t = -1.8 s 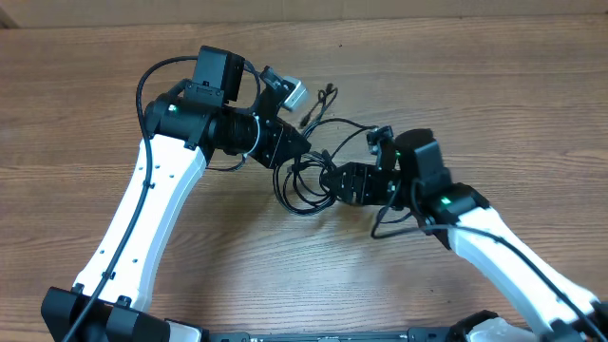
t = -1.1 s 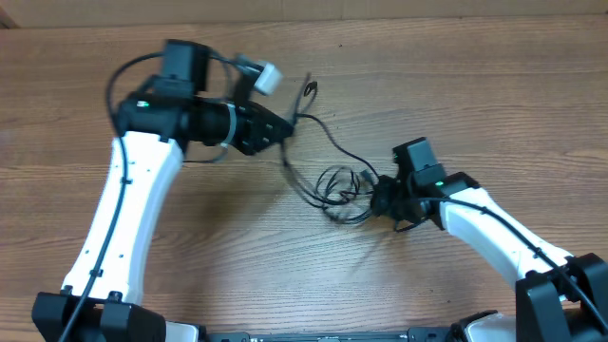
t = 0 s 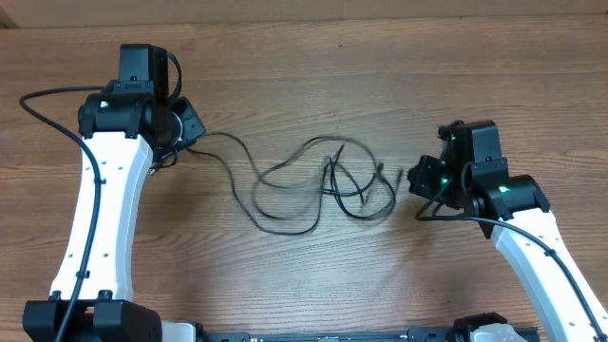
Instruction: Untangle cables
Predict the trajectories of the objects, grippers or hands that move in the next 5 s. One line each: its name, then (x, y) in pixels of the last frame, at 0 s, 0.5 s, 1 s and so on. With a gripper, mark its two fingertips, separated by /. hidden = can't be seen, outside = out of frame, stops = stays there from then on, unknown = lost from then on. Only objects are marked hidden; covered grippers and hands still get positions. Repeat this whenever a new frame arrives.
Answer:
black cable with silver plug: (328, 179) (328, 179) (328, 179) (328, 179) (328, 179) (328, 179) (330, 180) (332, 177) (329, 173) (329, 172) (321, 159)
robot's left gripper: (186, 136)/(187, 135) (215, 158)/(244, 138) (269, 181)/(308, 163) (295, 191)/(331, 184) (320, 193)/(360, 205) (314, 188)/(358, 202) (330, 203)/(331, 203) (318, 171)/(318, 171) (304, 157)/(305, 157) (304, 158)/(305, 158) (316, 131)/(316, 131)
robot's right gripper: (414, 176)/(416, 176) (394, 174)/(412, 181) (382, 176)/(410, 186) (377, 175)/(414, 189) (377, 177)/(415, 191) (377, 177)/(415, 191) (377, 177)/(415, 191) (377, 177)/(415, 191) (377, 177)/(415, 191) (373, 159)/(408, 170) (349, 154)/(372, 166)

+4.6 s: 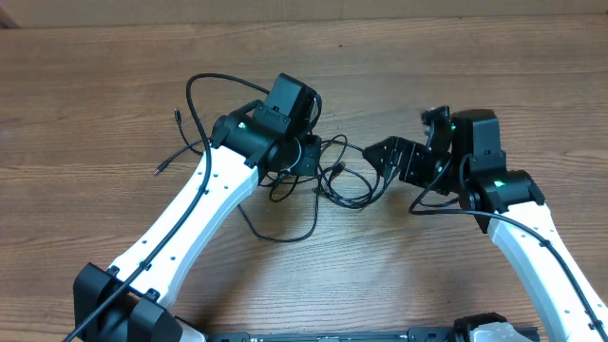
black cable with silver plug: (329, 172) (321, 159) (321, 157) (323, 151) (313, 126) (270, 94) (174, 80) (95, 77) (130, 100) (116, 139) (138, 143)
black cable with large USB plug: (277, 192) (274, 186) (274, 186) (275, 186) (285, 186) (294, 188) (294, 195) (291, 202) stops
thin black cable with small plugs: (283, 171) (281, 163) (282, 162) (290, 162) (330, 160) (392, 161) (407, 163) stops
robot's left gripper: (305, 157)/(305, 157) (318, 130)/(318, 130) (328, 132)/(328, 132) (338, 135)/(338, 135) (242, 48)/(243, 48) outside outside outside (67, 16)/(67, 16) (94, 92)/(94, 92) (145, 128)/(145, 128)
robot's right gripper: (367, 153)/(400, 163) (344, 153)/(367, 168) (326, 146)/(342, 165) (348, 160)/(348, 160) (425, 188)/(425, 188) (486, 202)/(486, 202) (499, 211)/(501, 213) (478, 198)/(496, 221) (467, 188)/(494, 223) (468, 180)/(495, 216) (468, 180)/(495, 216)

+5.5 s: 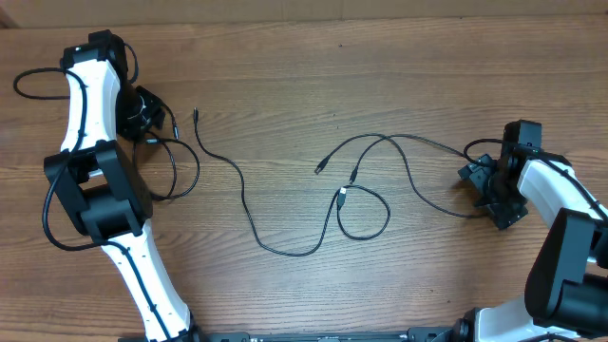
black cable with silver plug: (160, 147) (160, 147) (160, 147) (160, 147) (160, 146) (160, 144) (160, 143) (147, 139) (103, 92) (62, 63) (51, 78)
robot's left gripper: (148, 143)/(162, 127) (149, 135)/(176, 103) (164, 127)/(185, 102) (147, 114)/(171, 78) (162, 137)/(182, 105) (167, 123)/(182, 94) (165, 126)/(178, 103) (165, 115)/(165, 115) (95, 71)/(95, 71) outside (45, 52)/(45, 52)

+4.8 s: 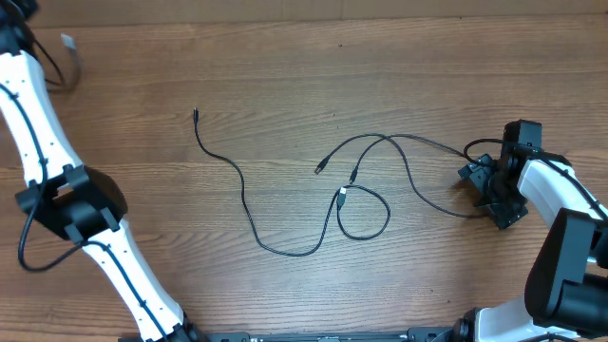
black cable with silver plug: (47, 65) (57, 97) stops
black cable with large USB plug: (291, 202) (291, 202) (291, 202) (291, 202) (291, 202) (291, 202) (291, 202) (291, 202) (291, 202) (291, 202) (254, 198)
robot's left gripper: (10, 12)/(10, 12) (41, 66)/(41, 66) (20, 104)/(47, 70) (53, 44)/(76, 4) (101, 68)/(138, 32) (109, 50)/(162, 18) (114, 150)/(161, 113) (189, 191)/(223, 159) (232, 220)/(263, 197) (232, 216)/(260, 199) (243, 208)/(246, 207)

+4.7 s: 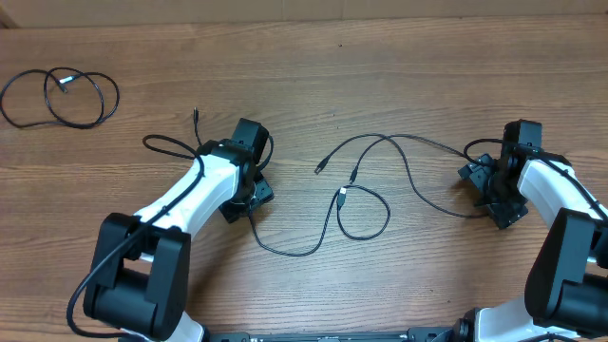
black cable with large USB plug: (291, 202) (230, 194) (168, 186) (115, 193) (81, 240) (71, 241) (72, 225) (76, 207) (89, 209) (108, 214) (114, 216)
robot's left gripper: (238, 213)/(258, 201) (234, 210)/(234, 210) (128, 151)/(129, 151) outside outside outside outside (15, 198)/(15, 198) (38, 193)/(38, 193) (32, 226)/(55, 180) (67, 225)/(93, 182)

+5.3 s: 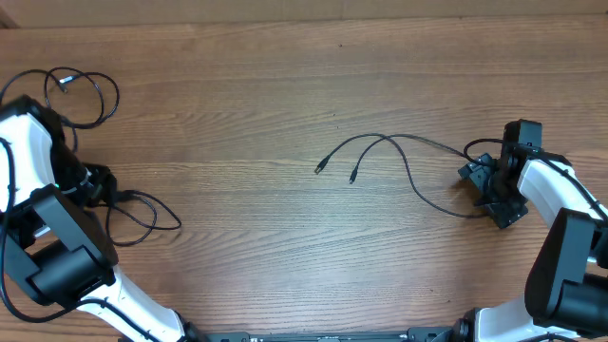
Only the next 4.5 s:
black cable with large USB plug: (116, 216) (101, 221) (87, 226) (74, 234) (70, 237) stops
robot's left gripper: (104, 229)/(117, 209) (129, 249)/(134, 242) (105, 265)/(105, 265) (48, 270)/(54, 252) (28, 253)/(43, 209) (40, 173)/(65, 125) (134, 136)/(177, 101) (168, 139)/(216, 110) (203, 137)/(253, 113) (279, 122)/(330, 109)
robot's right gripper: (468, 180)/(495, 215) (468, 180)/(495, 215) (468, 180)/(495, 215) (468, 180)/(495, 215) (468, 180)/(495, 215) (468, 180)/(495, 215) (468, 180)/(495, 215) (459, 181)/(486, 216) (458, 172)/(488, 208) (491, 164)/(526, 202)

